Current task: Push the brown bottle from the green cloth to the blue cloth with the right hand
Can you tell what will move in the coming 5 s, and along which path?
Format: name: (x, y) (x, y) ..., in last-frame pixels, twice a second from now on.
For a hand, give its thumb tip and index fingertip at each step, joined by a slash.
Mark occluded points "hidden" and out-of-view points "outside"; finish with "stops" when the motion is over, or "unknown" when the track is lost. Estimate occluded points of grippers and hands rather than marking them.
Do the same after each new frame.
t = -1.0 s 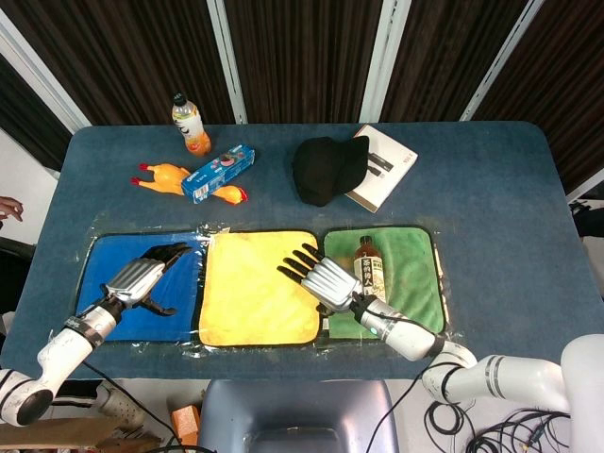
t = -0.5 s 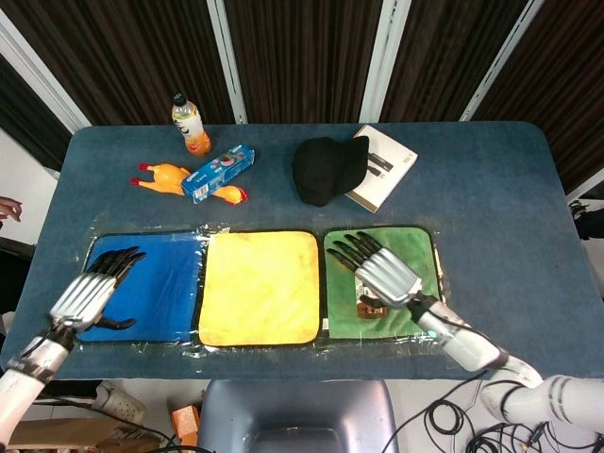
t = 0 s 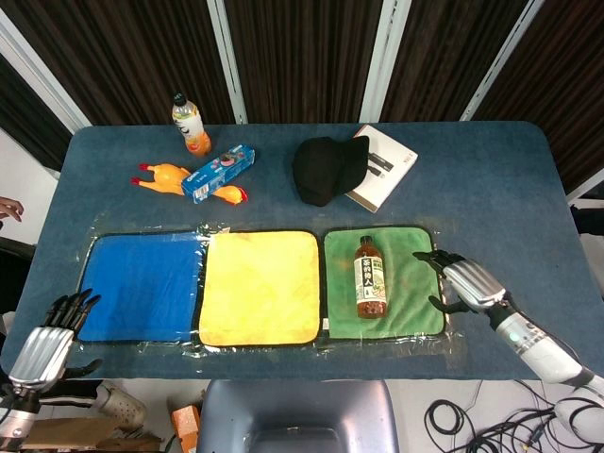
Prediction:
brown tea bottle: (370, 279) (370, 279) (370, 279) (358, 280) (333, 281) (307, 281) (284, 280) (258, 279) (229, 277) (209, 276) (210, 276)
right robot hand: (429, 297)/(412, 254) (416, 308)/(400, 267) (403, 300)/(388, 265) (387, 297)/(372, 263) (361, 299)/(346, 263) (334, 300)/(319, 264) (307, 302)/(292, 264) (281, 306)/(265, 268) (253, 307)/(238, 269) (219, 309)/(203, 269) (233, 293)/(216, 251)

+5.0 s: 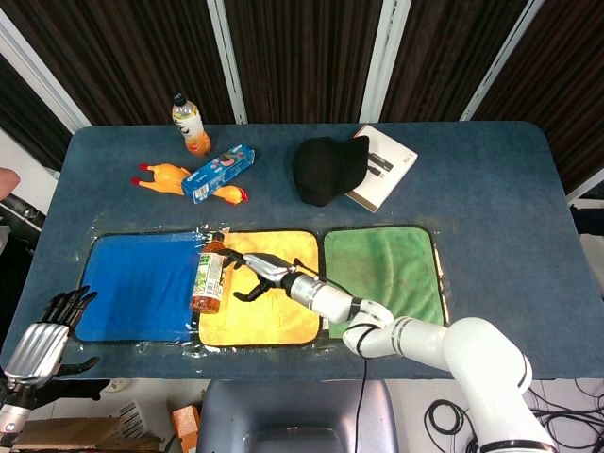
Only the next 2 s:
brown tea bottle: (210, 276) (207, 276) (185, 274) (178, 274) (176, 274)
left robot hand: (99, 358)/(97, 293) (99, 358)/(97, 293) (96, 356)/(93, 291) (96, 357)/(93, 291) (89, 358)/(82, 292)
right robot hand: (233, 293)/(216, 251) (229, 300)/(215, 259) (207, 308)/(192, 266) (198, 311)/(181, 267) (275, 294)/(253, 250)

